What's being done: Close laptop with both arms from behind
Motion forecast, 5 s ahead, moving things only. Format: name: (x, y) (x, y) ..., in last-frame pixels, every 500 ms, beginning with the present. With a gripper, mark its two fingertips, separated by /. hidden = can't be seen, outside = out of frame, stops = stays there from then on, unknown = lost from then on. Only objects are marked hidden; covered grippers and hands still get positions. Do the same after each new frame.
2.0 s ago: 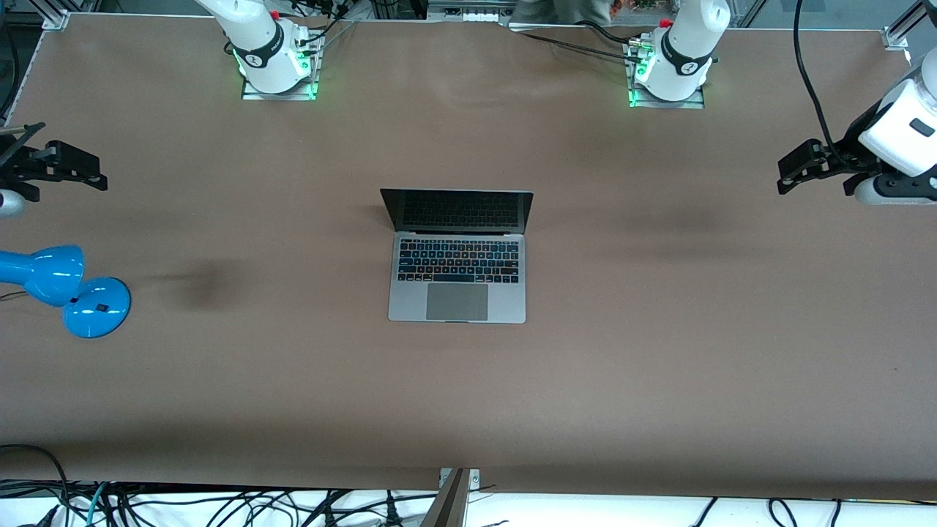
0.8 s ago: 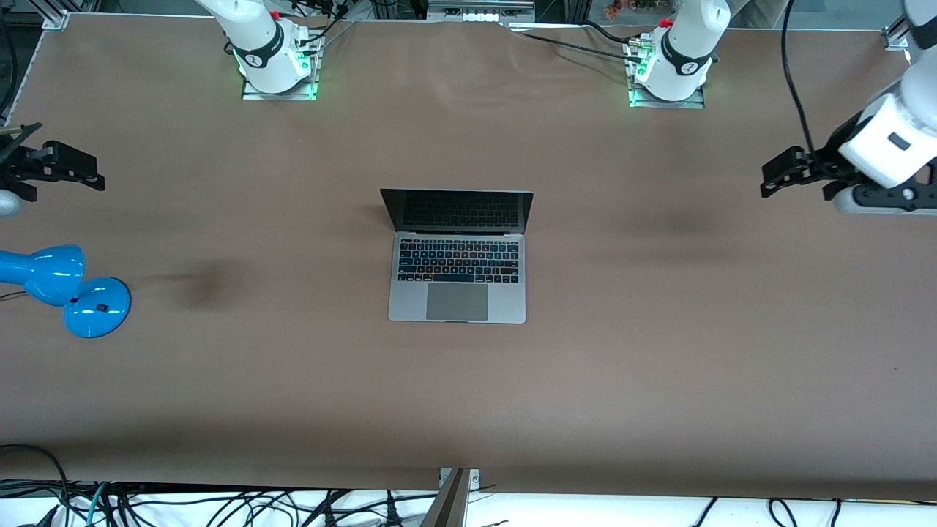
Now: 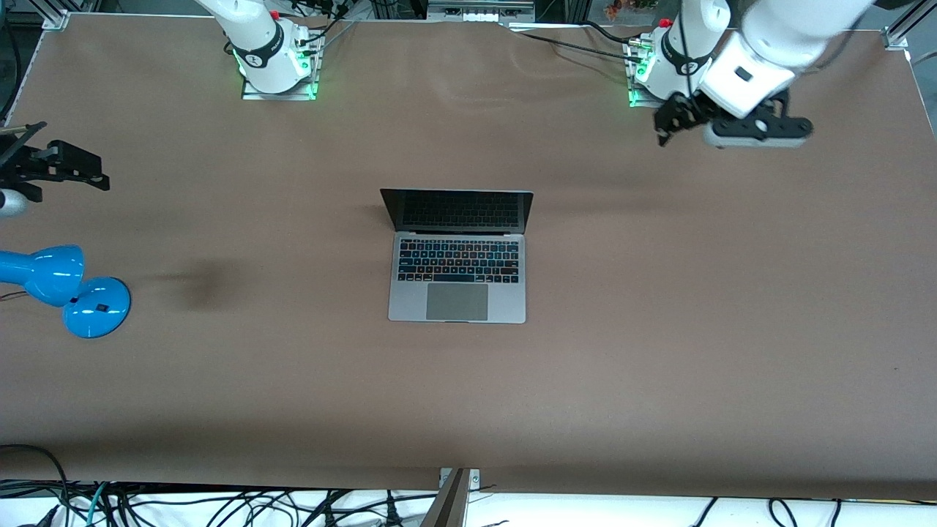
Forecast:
robot's left gripper: (662, 142)/(716, 143) (574, 107)/(626, 106) (531, 83)/(579, 82) (519, 88)/(542, 87) (519, 117)/(519, 117) (516, 139)/(516, 139) (513, 170)/(514, 170) (513, 191)/(513, 191) (512, 198)/(512, 198) (512, 208)/(512, 208) (514, 218)/(514, 217)
robot's right gripper: (44, 195)/(106, 185) (119, 200)/(176, 182) (227, 190)/(281, 181) (322, 174)/(354, 171) (372, 168)/(382, 167) (393, 169)/(398, 169) (403, 179)/(408, 179) (414, 185)/(418, 185) (420, 194)/(424, 193) (423, 202)/(427, 202) (419, 213)/(423, 213)

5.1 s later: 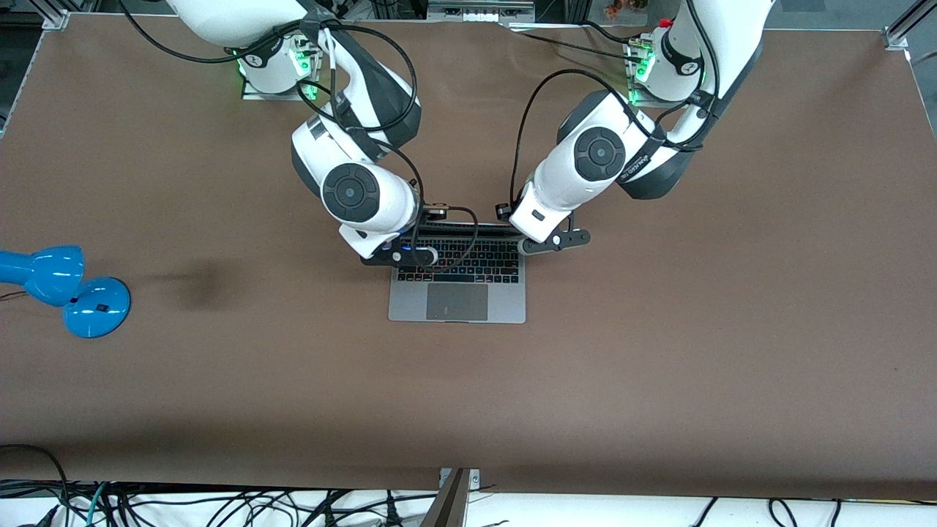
robot's left gripper: (514, 219)/(514, 219) (516, 233)/(516, 233) (516, 249)/(516, 249) (516, 261)/(517, 261) (518, 266)/(518, 266) (513, 272)/(513, 272) (512, 277)/(512, 277) (514, 283)/(514, 283) (514, 287)/(514, 287) stops
robot's right gripper: (418, 216)/(423, 216) (420, 230)/(424, 230) (421, 238)/(425, 238) (418, 253)/(423, 253) (418, 265)/(423, 264) (417, 273)/(422, 273) (416, 285)/(420, 284) (419, 291)/(423, 291) (417, 300)/(421, 299) (420, 307)/(424, 306) (420, 309)/(424, 308)

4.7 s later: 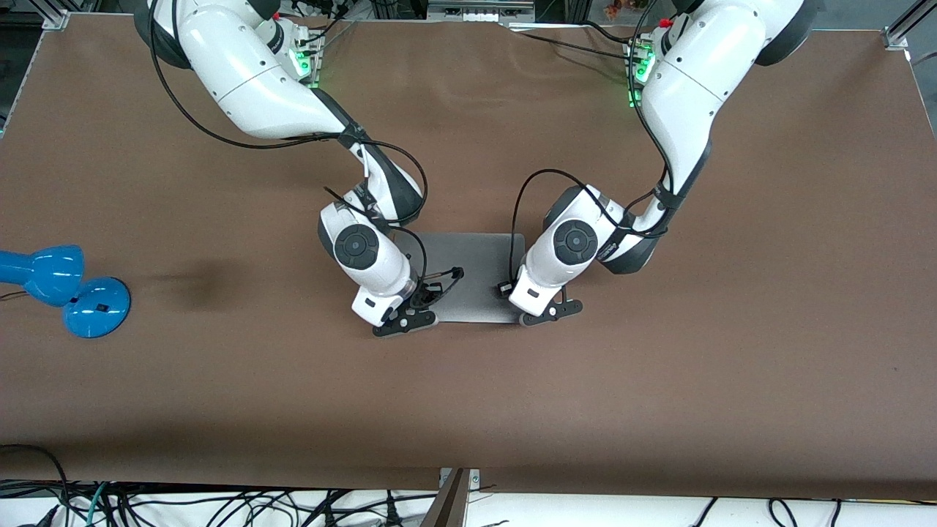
robot's left gripper: (516, 292)/(517, 292) (516, 293)/(517, 292) (517, 299)/(525, 297) (521, 288)/(555, 281) (540, 260)/(587, 253) (607, 240)/(662, 239) (677, 195)/(738, 197) (716, 160)/(774, 163) (747, 147)/(804, 152) (757, 151)/(815, 155) (755, 150)/(813, 154)
robot's right gripper: (420, 309)/(424, 308) (420, 310)/(425, 309) (411, 306)/(422, 304) (373, 299)/(407, 293) (297, 264)/(346, 260) (201, 231)/(257, 233) (92, 215)/(157, 215) (41, 196)/(107, 194) (36, 193)/(101, 193) (49, 192)/(111, 192) (46, 197)/(108, 198)

